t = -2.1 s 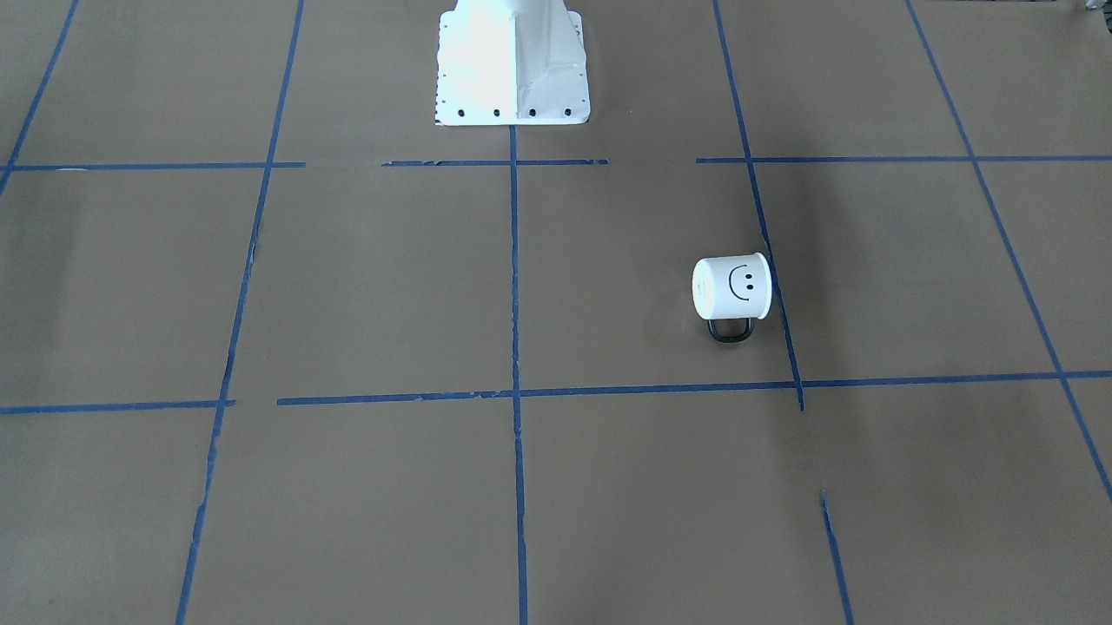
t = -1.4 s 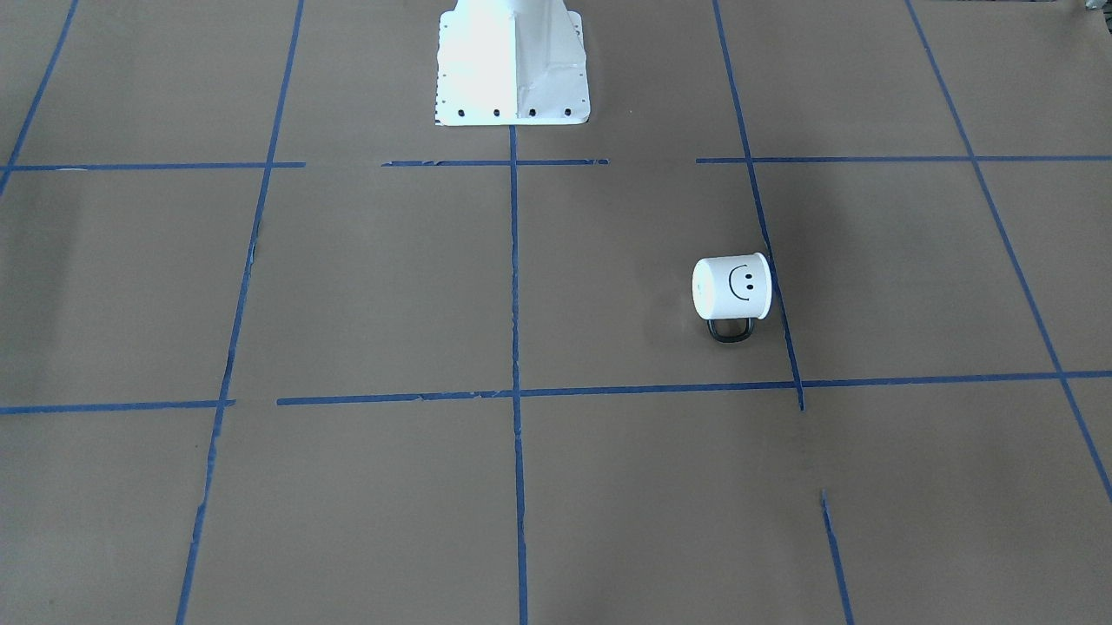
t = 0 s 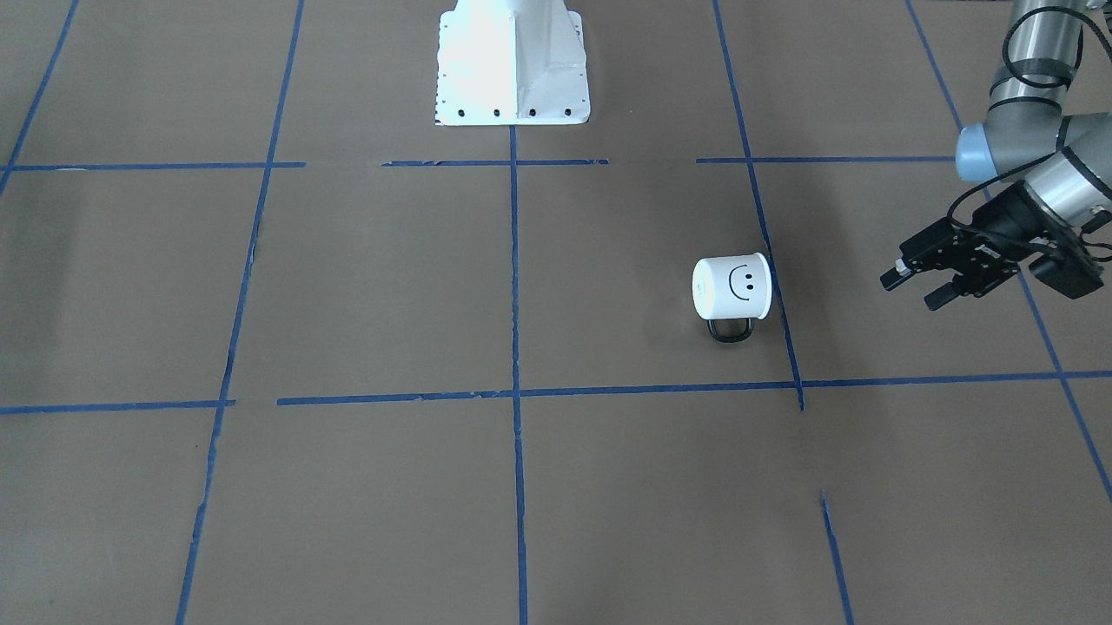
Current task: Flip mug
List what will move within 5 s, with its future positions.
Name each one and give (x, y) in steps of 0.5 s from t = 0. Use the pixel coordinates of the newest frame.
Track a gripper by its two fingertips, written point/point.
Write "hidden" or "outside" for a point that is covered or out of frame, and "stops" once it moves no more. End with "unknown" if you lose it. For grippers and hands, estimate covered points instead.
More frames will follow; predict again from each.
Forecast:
white smiley mug with black handle: (731, 292) (731, 292) (731, 292) (731, 292) (731, 292) (731, 292) (726, 290) (720, 288) (701, 281) (680, 274) (653, 270)
robot's left gripper: (925, 305)/(883, 286) (855, 296)/(828, 286) (791, 293)/(769, 287) (772, 292)/(748, 288) (755, 288)/(730, 283) (740, 283)/(717, 279) (725, 280)/(713, 277) (712, 270)/(703, 268) (702, 265)/(700, 264) (690, 248)/(688, 248) (645, 251)/(642, 250)

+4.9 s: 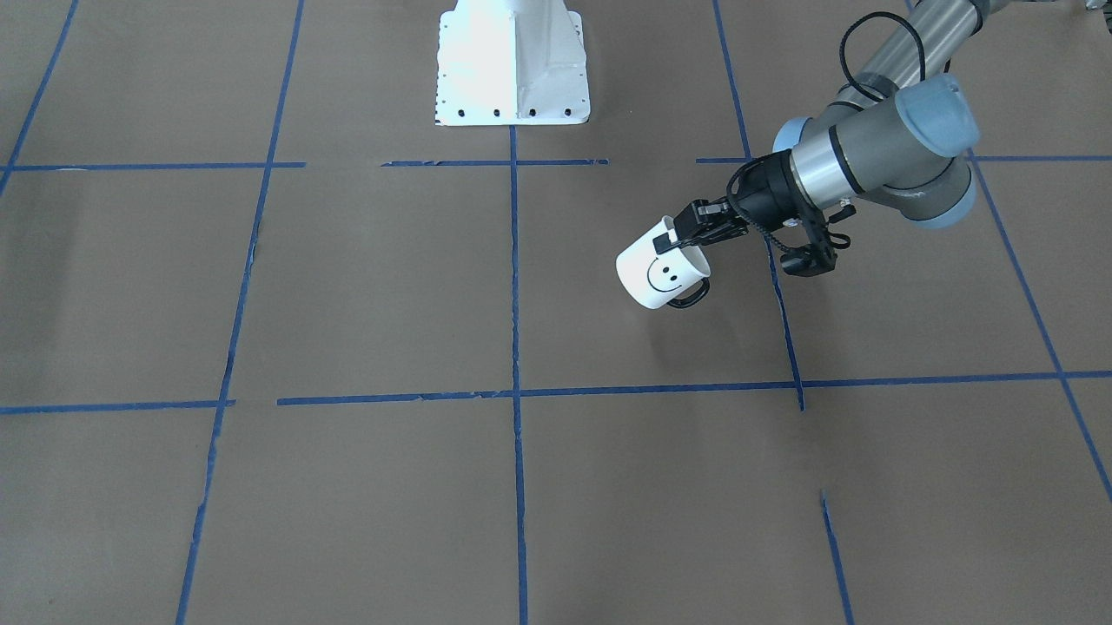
white smiley mug with black handle: (662, 267) (606, 286) (570, 294) (544, 296) (526, 295) (521, 291) (519, 283) (517, 276) (515, 271) stops
robot's left gripper: (655, 249)/(653, 249) (592, 259)/(589, 259) (518, 268)/(513, 268) (513, 269)/(508, 268) (498, 270)/(494, 269) (496, 270)/(492, 269) (502, 268)/(498, 267) (499, 257)/(496, 255) (496, 245)/(483, 240) (510, 244)/(460, 222) (535, 235)/(476, 208)

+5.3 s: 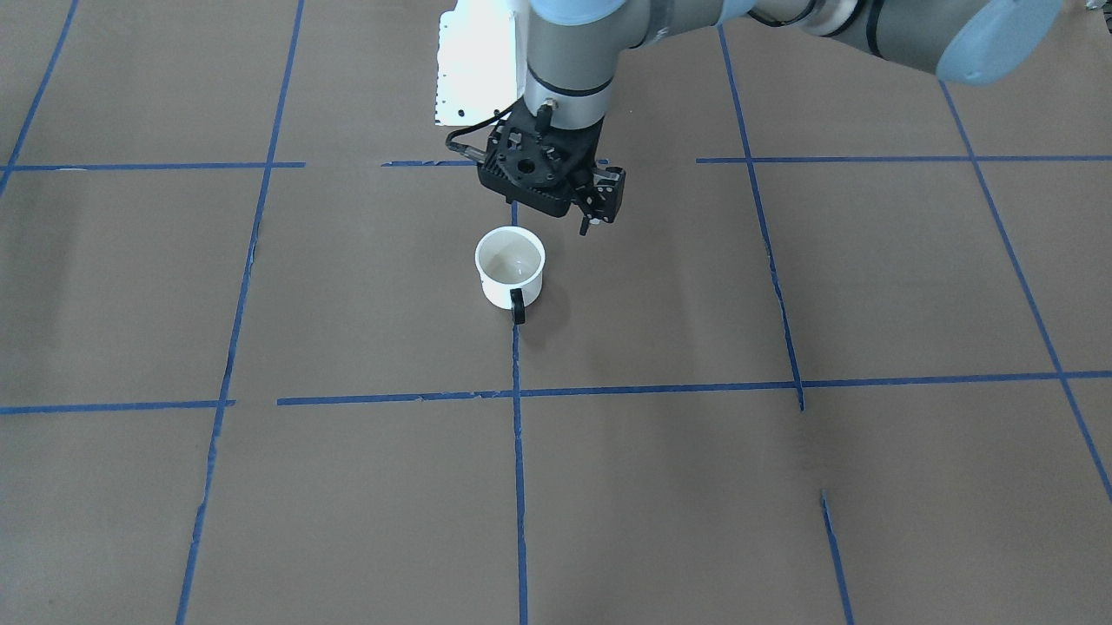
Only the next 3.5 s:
robot's left gripper: (581, 229)/(515, 200) (722, 252)/(647, 221) (929, 290)/(846, 270) outside/(1054, 258) outside stops

